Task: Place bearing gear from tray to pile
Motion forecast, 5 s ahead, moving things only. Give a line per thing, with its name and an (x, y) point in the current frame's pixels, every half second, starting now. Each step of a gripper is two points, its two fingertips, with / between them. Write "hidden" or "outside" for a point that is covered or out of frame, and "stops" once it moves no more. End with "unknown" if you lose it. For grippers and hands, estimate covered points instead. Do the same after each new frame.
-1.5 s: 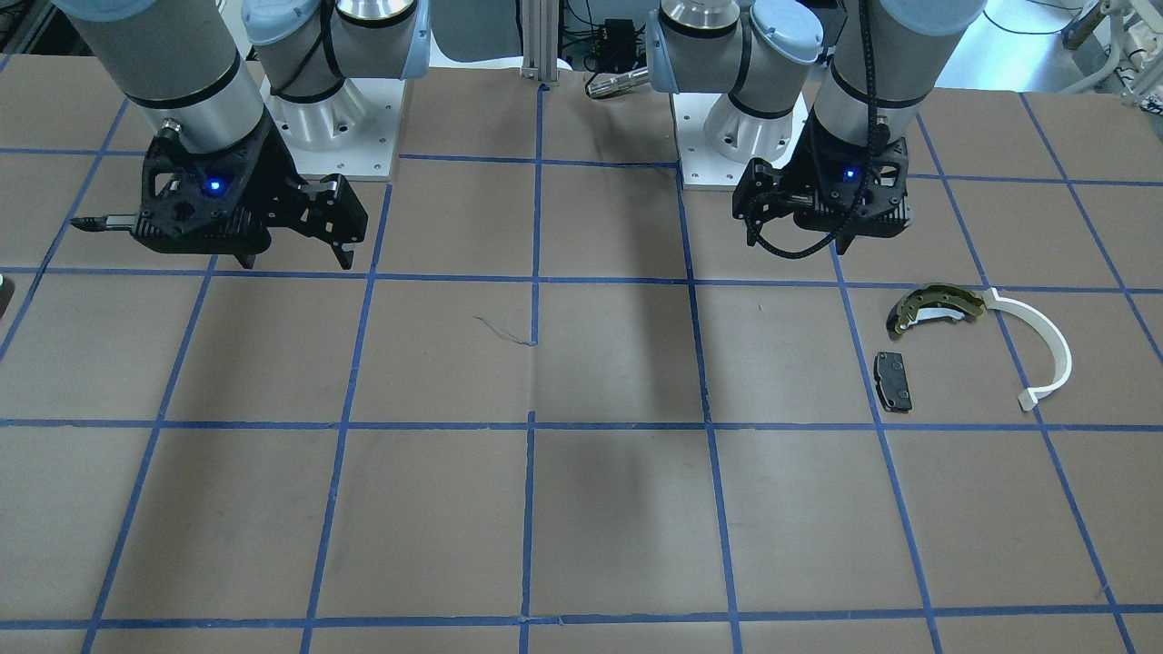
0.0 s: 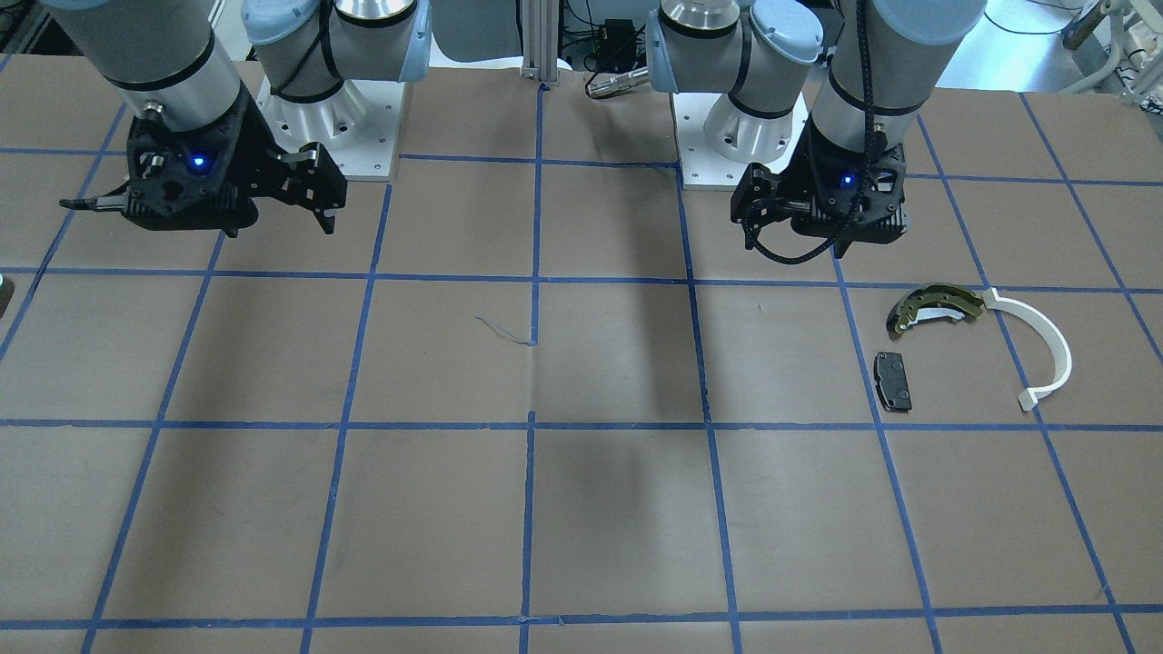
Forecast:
robot's right gripper: (325, 227)/(238, 229) (162, 234)/(71, 246) outside outside outside outside outside outside outside outside (27, 349)/(4, 353)

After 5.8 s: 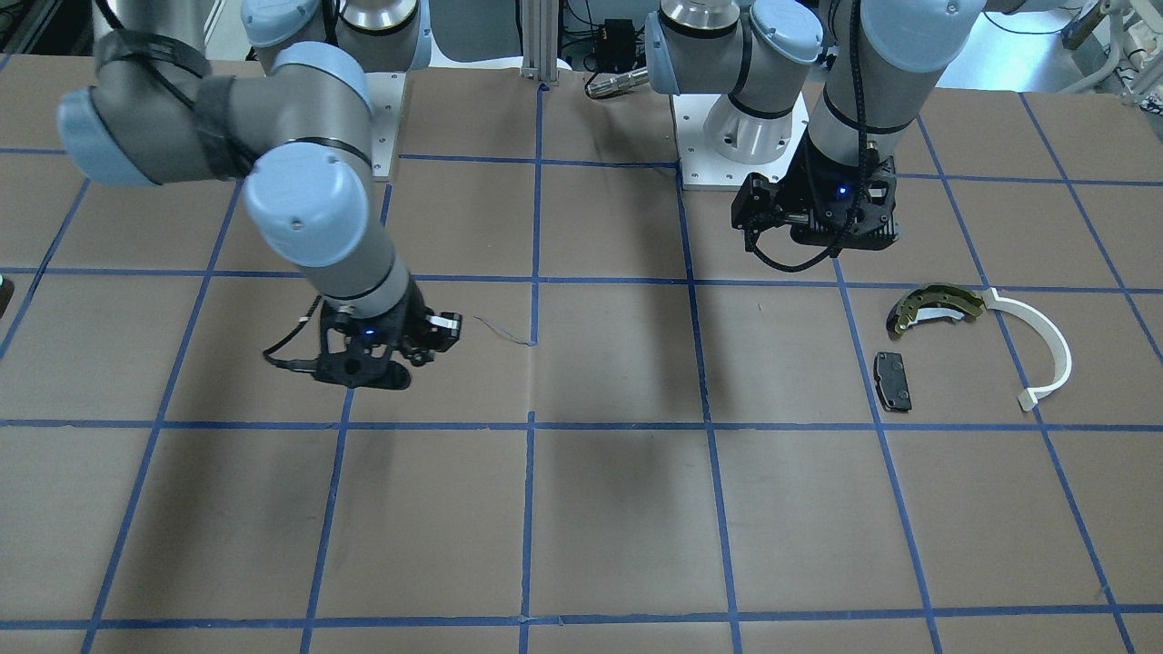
robot's left gripper: (826, 253)/(750, 248) (824, 258)/(749, 252) (822, 271)/(748, 265) (816, 298)/(742, 293) (728, 331)/(657, 323) (647, 364)/(581, 352) (628, 381)/(566, 368) (622, 387)/(567, 375) (618, 389)/(569, 379) (608, 388)/(578, 382) (604, 388)/(588, 385)
robot's right gripper: (429, 353)/(411, 351) (567, 359)/(551, 357) (588, 365)/(562, 362) (477, 367)/(405, 371) (230, 352)/(145, 381) (33, 318)/outside outside outside outside outside outside

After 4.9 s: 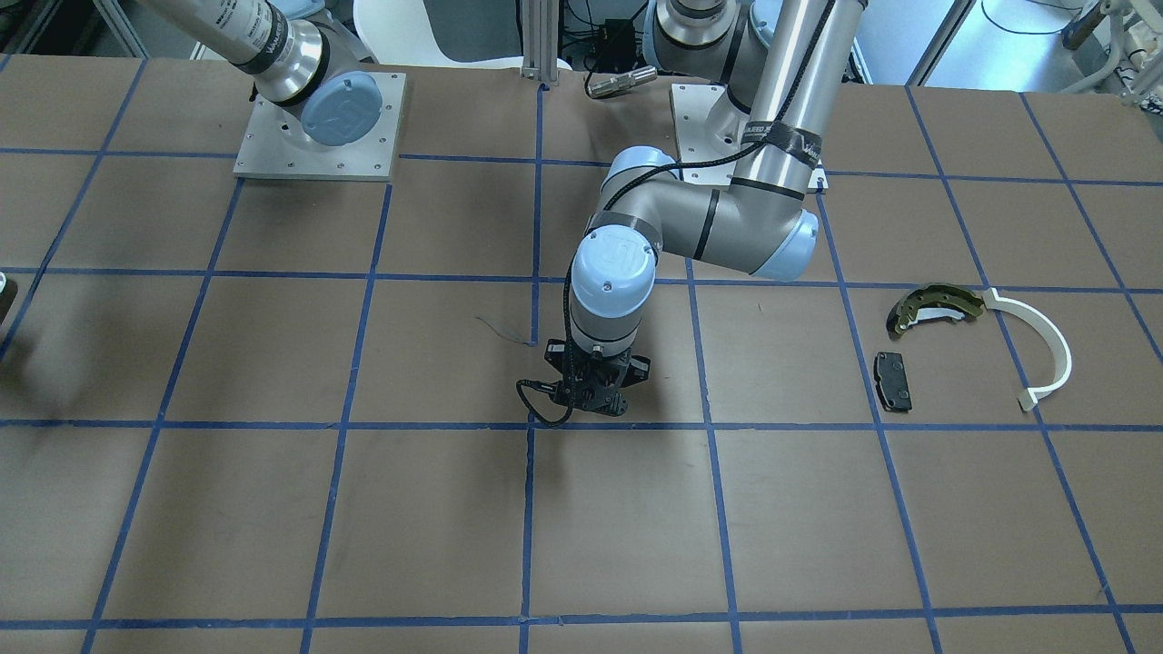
robot's left gripper: (601, 387)/(585, 384) (634, 396)/(617, 394) (766, 415)/(748, 414) (881, 395)/(864, 393) (947, 371)/(931, 369) (946, 371)/(931, 368) (963, 372)/(911, 363) (928, 384)/(864, 377) (788, 382)/(721, 378) (655, 366)/(590, 358) (610, 364)/(548, 352)
robot's right gripper: outside outside (39, 328)/(21, 342) (278, 345)/(259, 355) (487, 340)/(469, 344) (568, 352)/(551, 353) (581, 366)/(542, 369) (460, 351)/(387, 363) (315, 290)/(228, 293) (298, 263)/(204, 254) (325, 252)/(233, 246)

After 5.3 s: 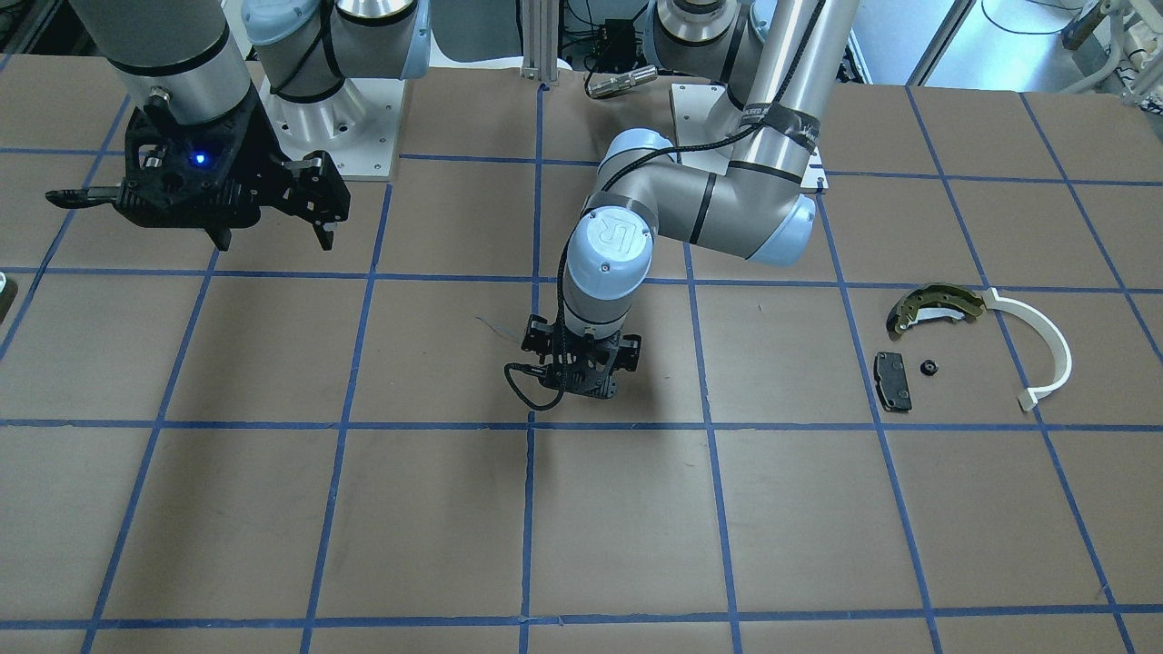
robot's left gripper: (605, 371)/(545, 359) (597, 378)/(549, 369) (590, 377)/(564, 372) (604, 381)/(588, 378) (744, 402)/(726, 400) (914, 394)/(896, 391) (956, 370)/(941, 367) (957, 372)/(943, 368) (953, 365)/(939, 361) stops

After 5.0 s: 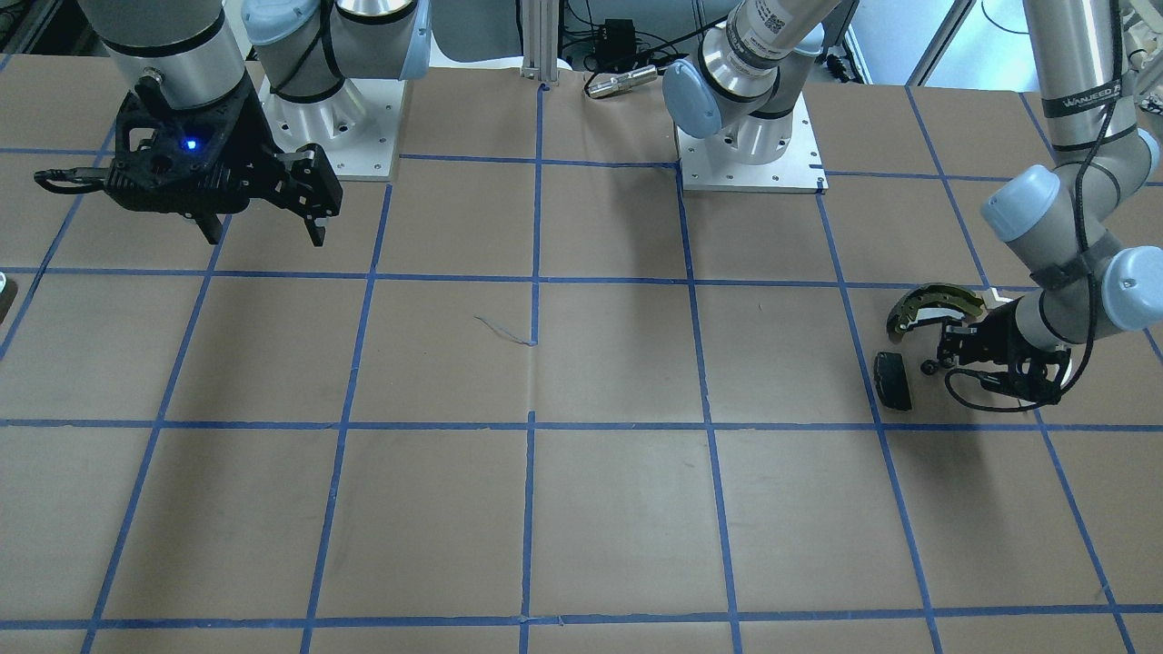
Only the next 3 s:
robot's left gripper: (956, 359)/(940, 355) (980, 365)/(932, 354) (995, 376)/(931, 366) (929, 347)/(852, 339) (821, 288)/(737, 268) (808, 265)/(725, 244) (808, 258)/(725, 237)

